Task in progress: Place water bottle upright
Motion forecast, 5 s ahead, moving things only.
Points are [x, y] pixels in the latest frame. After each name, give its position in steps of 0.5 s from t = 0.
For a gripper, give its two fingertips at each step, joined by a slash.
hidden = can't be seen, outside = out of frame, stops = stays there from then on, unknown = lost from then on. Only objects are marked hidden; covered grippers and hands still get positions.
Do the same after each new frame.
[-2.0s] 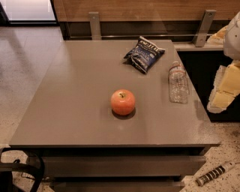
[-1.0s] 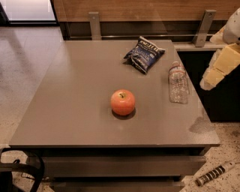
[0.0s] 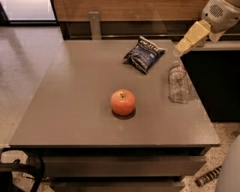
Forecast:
robot gripper with yellow fingers: [176, 54]/[214, 40] [161, 51]/[207, 47] [153, 52]/[202, 54] [150, 55]/[199, 60] [149, 56]/[198, 62] [149, 58]/[201, 62] [155, 60]/[209, 64] [159, 58]/[215, 66] [163, 56]/[220, 69] [165, 55]/[222, 71] [162, 59]/[217, 73]

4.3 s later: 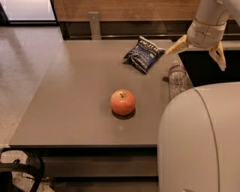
clear plastic water bottle: [178, 83] [178, 83] [178, 83] [178, 83] [178, 83] [179, 83] [180, 82] [181, 82] [181, 82] [184, 77] [193, 65]
robot gripper with yellow fingers: [166, 54]/[224, 70] [163, 58]/[218, 73] [160, 61]/[213, 75] [158, 64]/[209, 78] [157, 68]/[207, 81] [164, 76]/[196, 83] [168, 78]/[191, 83] [170, 79]/[190, 82] [170, 79]/[190, 82] [173, 74]/[193, 77] [182, 61]/[201, 64]

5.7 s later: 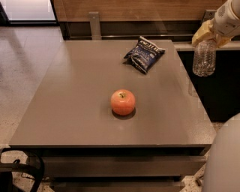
clear plastic water bottle: [205, 49] [209, 40] [212, 36] [212, 36] [210, 37] [208, 37] [205, 37] [202, 35] [199, 34] [196, 34] [190, 40]
robot gripper with yellow fingers: [194, 44]/[212, 46] [196, 35]/[213, 35] [198, 32]/[214, 30] [198, 33]/[213, 29] [196, 35]/[210, 30] [194, 35]/[208, 29] [192, 35]/[206, 28] [189, 34]/[203, 26] [187, 33]/[200, 22] [185, 34]/[197, 21] [180, 42]/[191, 27]

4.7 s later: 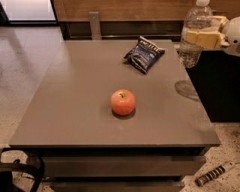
clear plastic water bottle: [195, 35] [188, 42] [180, 49] [172, 56] [169, 61] [168, 66] [168, 71] [168, 74] [168, 75] [167, 75] [165, 74]
robot gripper with yellow fingers: [184, 35]/[196, 22] [178, 45]/[189, 29] [170, 52]/[180, 36] [162, 58]/[170, 43] [159, 62]/[167, 48] [159, 66]/[167, 52] [159, 71]/[168, 56] [160, 74]/[168, 59] [159, 76]/[168, 61] [158, 76]/[167, 61] [157, 76]/[165, 61]

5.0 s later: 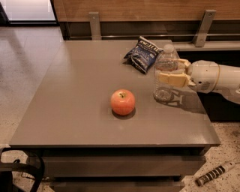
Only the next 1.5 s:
robot gripper with yellow fingers: [157, 76]/[165, 61] [156, 78]/[165, 60] [155, 81]/[165, 58] [154, 82]/[165, 57]

